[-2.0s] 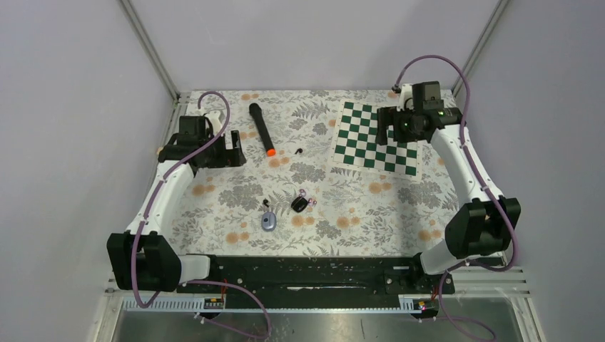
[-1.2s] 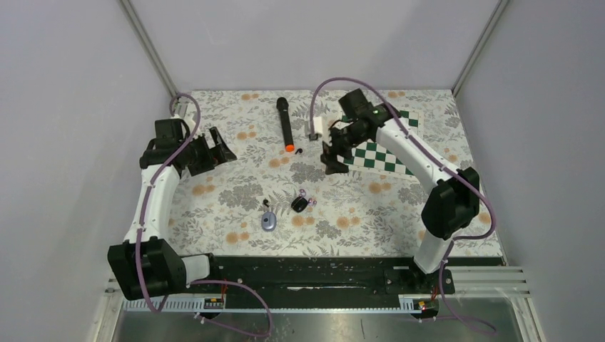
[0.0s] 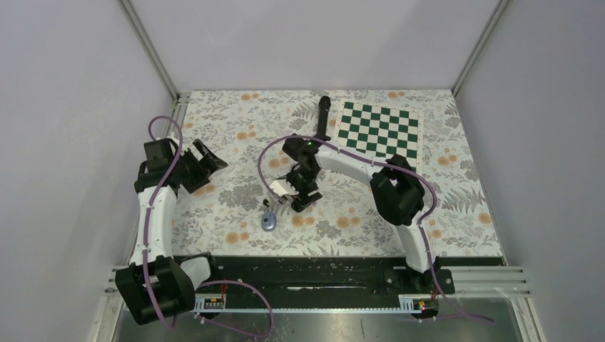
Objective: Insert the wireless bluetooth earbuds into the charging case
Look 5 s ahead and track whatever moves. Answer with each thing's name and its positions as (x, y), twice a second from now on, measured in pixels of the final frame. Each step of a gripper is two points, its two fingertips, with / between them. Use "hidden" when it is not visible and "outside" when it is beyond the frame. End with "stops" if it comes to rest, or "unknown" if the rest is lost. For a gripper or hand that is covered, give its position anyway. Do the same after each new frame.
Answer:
black charging case: (300, 203) (300, 203) (300, 203) (300, 203) hidden hidden hidden hidden hidden (281, 150) (283, 160)
black microphone with orange end: (322, 124) (336, 125) (330, 124) (322, 123) stops
robot's left gripper: (209, 179)/(226, 164) (210, 180)/(226, 164) (210, 180)/(227, 165) (212, 181)/(227, 166) (219, 160)/(232, 147) (258, 132)/(268, 131) (271, 137)/(278, 137) (282, 139)/(286, 138) (286, 139)/(287, 139) (278, 153)/(279, 155) (281, 160)/(281, 165)
robot's right gripper: (306, 207)/(293, 193) (305, 207)/(294, 195) (306, 207)/(296, 196) (306, 209)/(299, 200) (292, 178)/(292, 165) (291, 152)/(296, 138) (289, 144)/(296, 131) (287, 144)/(294, 131) (288, 145)/(295, 132) (294, 145)/(304, 125) (287, 163)/(290, 145)

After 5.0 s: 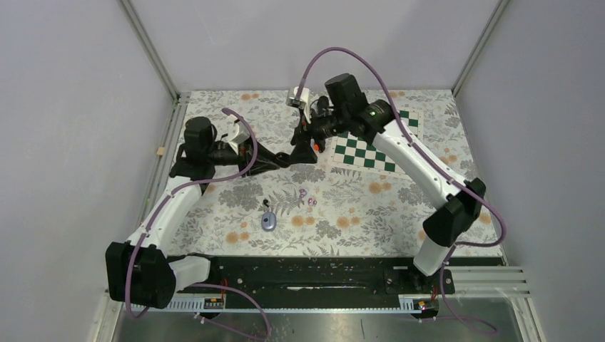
black charging case: (283, 160) (286, 162) (286, 159) (288, 152) (290, 156) (290, 158) (291, 157) (291, 157) stops
robot's left gripper: (280, 159)/(280, 165) (284, 162)/(284, 168) (285, 160)/(285, 165) (285, 159)/(286, 171) (286, 153)/(289, 166) (290, 155)/(291, 163) (291, 154)/(293, 164) (292, 155)/(293, 162) (293, 155)/(294, 161) (292, 152)/(294, 158) (294, 157)/(295, 163)
robot's right gripper: (288, 162)/(291, 144) (286, 166)/(288, 153) (290, 167)/(290, 160) (294, 160)/(294, 154) (298, 165)/(297, 158) (297, 163)/(296, 156) (295, 162)/(296, 156) (295, 162)/(296, 156) (295, 162)/(297, 152) (295, 154)/(298, 145) (294, 143)/(298, 134)

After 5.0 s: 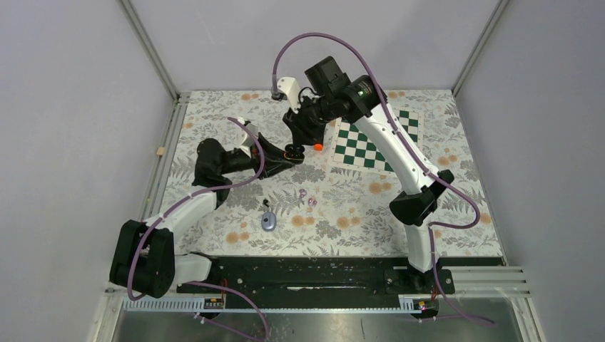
black charging case: (294, 153) (272, 145) (251, 138) (236, 132) (222, 126) (220, 123) (218, 120) stops
black earbud: (267, 203) (267, 203) (267, 203) (267, 203) (267, 203) (267, 203) (267, 203) (267, 203) (276, 201) (288, 197) (288, 197)
robot's left gripper: (294, 157)/(295, 163) (286, 151)/(288, 155) (252, 143)/(256, 146) (227, 132)/(231, 133) (224, 132)/(228, 133) (220, 126)/(225, 127) stops
robot's right gripper: (294, 143)/(298, 134) (306, 128)/(310, 121) (300, 150)/(303, 146) (278, 180)/(281, 176) (268, 186)/(273, 180) (264, 197)/(269, 190) (262, 202)/(267, 197) (263, 203)/(266, 199) (273, 199)/(276, 196) (287, 192)/(291, 190) (286, 196)/(290, 193)

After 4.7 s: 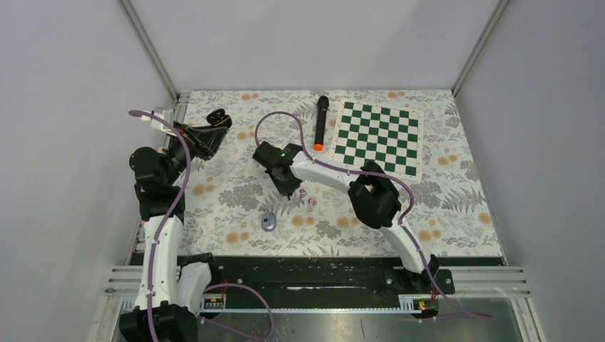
robot's right gripper: (288, 193)/(291, 191) (285, 197)/(290, 194) (286, 196)/(293, 191) (303, 196)/(301, 188) (293, 192)/(289, 183) (293, 200)/(289, 191) stops

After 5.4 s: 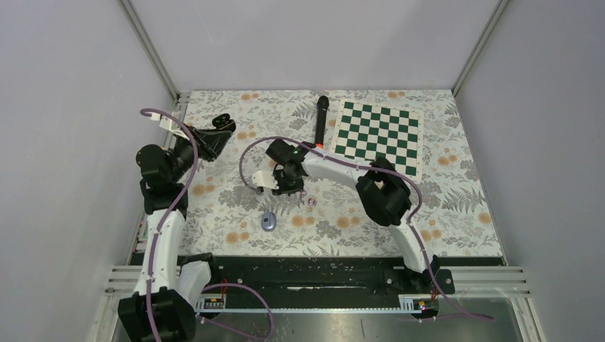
black charging case: (224, 123) (259, 117) (274, 118) (285, 121) (286, 122) (286, 123) (287, 125) (288, 127) (289, 129) (289, 128) (285, 123)
robot's left gripper: (226, 129)/(231, 130) (260, 125)/(263, 127) (285, 126)/(288, 131) (286, 128)/(290, 133) (287, 130)/(291, 135) (287, 131)/(291, 136) (287, 132)/(291, 136) (288, 134)/(292, 139) (290, 136)/(294, 141) (291, 136)/(294, 142) (287, 129)/(291, 134)
robot's right gripper: (292, 192)/(291, 188) (317, 114)/(319, 108) (301, 107)/(303, 101) (291, 118)/(292, 112) (289, 124)/(290, 118) (287, 123)/(288, 118) (286, 126)/(287, 120) (287, 129)/(286, 124) (287, 131)/(287, 125) (287, 131)/(287, 125) (282, 126)/(282, 121)

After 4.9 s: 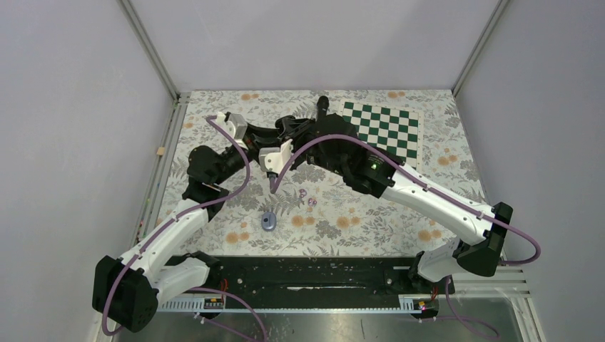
black charging case: (286, 124) (281, 119) (280, 118) (282, 120) (289, 127) (290, 129) (292, 132) stops
robot's left gripper: (287, 130)/(291, 135) (284, 125)/(288, 130) (282, 124)/(287, 129) (284, 125)/(288, 131) (289, 131)/(293, 138) (290, 133)/(294, 139) (293, 137)/(296, 143) stops
robot's right gripper: (284, 127)/(283, 121) (278, 123)/(277, 119) (277, 125)/(276, 121) (279, 125)/(278, 121) (284, 132)/(282, 123) (286, 135)/(283, 125) (288, 136)/(287, 125) (289, 137)/(288, 126) (289, 138)/(287, 131) stops

